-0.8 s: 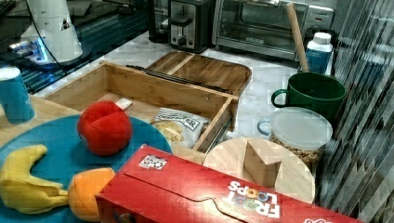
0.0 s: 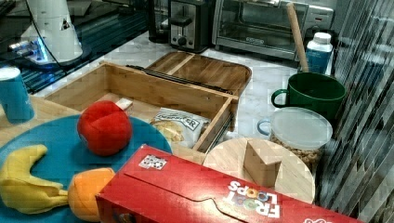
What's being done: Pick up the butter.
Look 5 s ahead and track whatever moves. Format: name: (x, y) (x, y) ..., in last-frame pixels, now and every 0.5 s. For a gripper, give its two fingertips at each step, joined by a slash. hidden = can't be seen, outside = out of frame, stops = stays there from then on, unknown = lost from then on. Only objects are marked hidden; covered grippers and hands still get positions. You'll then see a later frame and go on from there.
wrapped stick of butter: (112, 111) (112, 111) (112, 111) (112, 111) (112, 111) (112, 111) (112, 111) (112, 111) (112, 111) (112, 111) (113, 103)
black robot gripper: outside outside outside outside (105, 36)/(143, 42) (92, 51)/(137, 63) (86, 68)/(130, 83) (90, 85)/(127, 98) (96, 100)/(127, 112) (102, 112)/(125, 121) (109, 104)/(121, 111)

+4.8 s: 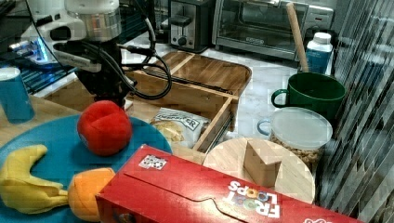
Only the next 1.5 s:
wrapped stick of butter: (112, 111) (114, 91) (116, 72) (118, 56)
black robot gripper: (107, 112)/(120, 119) (111, 92)/(123, 99) (115, 71)/(126, 79) (118, 55)/(129, 63)

